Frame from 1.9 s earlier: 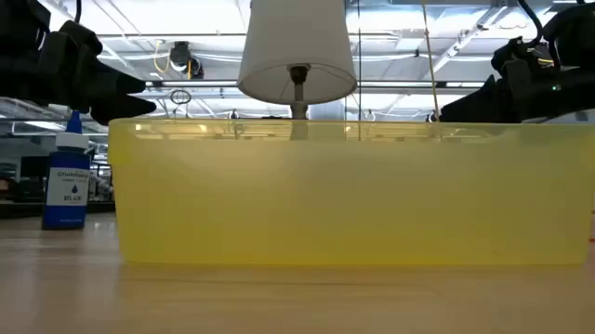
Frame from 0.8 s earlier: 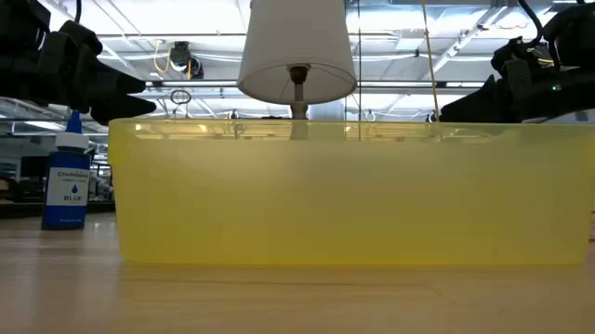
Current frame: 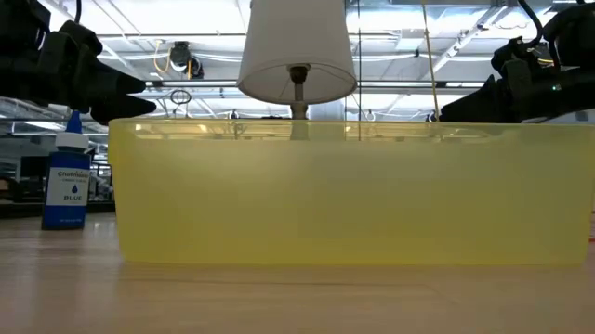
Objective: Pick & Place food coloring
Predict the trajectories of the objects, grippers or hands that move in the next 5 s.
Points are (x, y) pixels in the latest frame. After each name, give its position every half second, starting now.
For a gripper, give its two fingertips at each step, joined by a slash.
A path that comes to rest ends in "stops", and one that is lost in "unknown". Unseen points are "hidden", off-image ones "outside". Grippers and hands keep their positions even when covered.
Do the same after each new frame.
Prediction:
robot's right gripper: (446, 115)/(446, 119) (446, 115)/(446, 119) (446, 115)/(446, 119) (446, 115)/(446, 119) (446, 113)/(446, 122) (466, 42)/(453, 65) outside outside outside outside outside

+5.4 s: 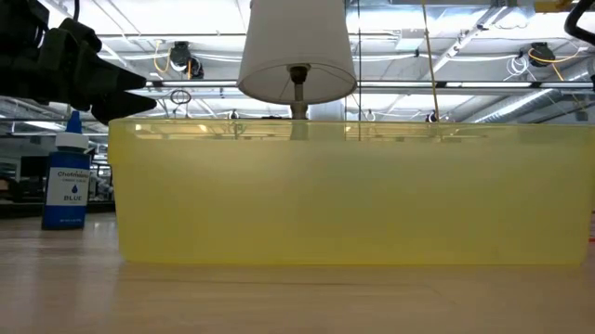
robot's right gripper: outside outside outside outside outside outside (536, 78)/(537, 83) (358, 1)/(360, 10) (371, 113)/(373, 116) (408, 186)/(409, 186) (411, 202)/(413, 199)

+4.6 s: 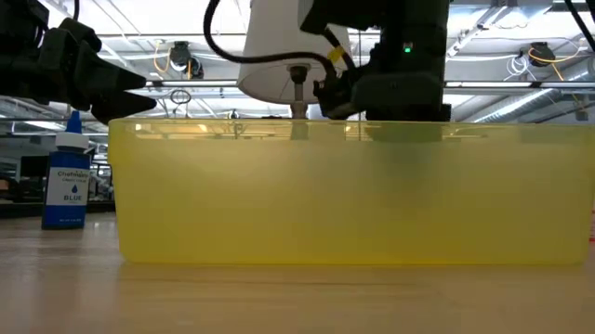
robot's right gripper: (410, 193)/(411, 192) (411, 202)/(413, 199) (417, 197)/(421, 195) (488, 129)/(493, 127) (551, 104)/(554, 100) (563, 149)/(574, 145) (560, 185)/(575, 182) (562, 191)/(577, 188) (562, 190)/(575, 188) (546, 187)/(549, 187) (474, 168)/(477, 168)

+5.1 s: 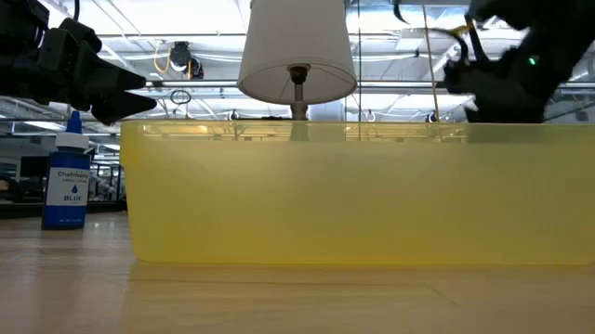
red food coloring bottle: hidden hidden hidden (410, 96) (451, 174) (473, 216) (482, 228) stops
robot's right gripper: (457, 154)/(459, 154) outside outside (421, 109)/(419, 113) (464, 176)/(461, 177) (460, 195)/(458, 195) (465, 190)/(462, 194) (467, 162)/(467, 175) (504, 88)/(510, 100) (559, 90)/(565, 92) (574, 157)/(575, 154)

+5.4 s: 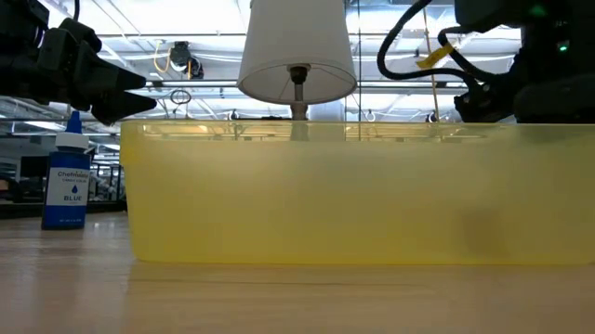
robot's right gripper: (562, 190)/(563, 186) (568, 190)/(569, 187) (568, 190)/(570, 187) (573, 189)/(574, 187) (521, 179)/(521, 177) (423, 53)/(423, 56) outside (351, 42)/(350, 45) (414, 146)/(412, 147) (435, 192)/(432, 192) (436, 193)/(430, 193)

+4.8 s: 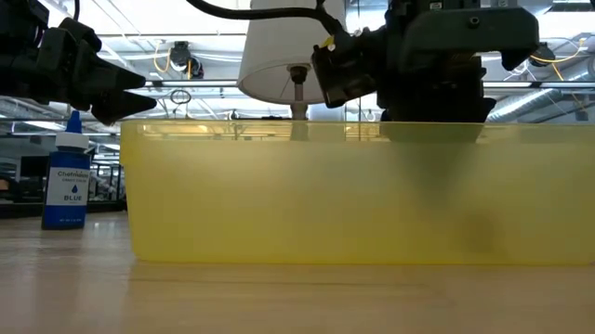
robot's right gripper: (435, 193)/(430, 193) (433, 175)/(428, 177) (426, 85)/(425, 91) (418, 49)/(417, 51) (459, 116)/(468, 113) (465, 163)/(478, 162) (463, 176)/(476, 175) (465, 188)/(478, 185) (464, 187)/(474, 186) (465, 184)/(467, 183) (425, 124)/(426, 126)

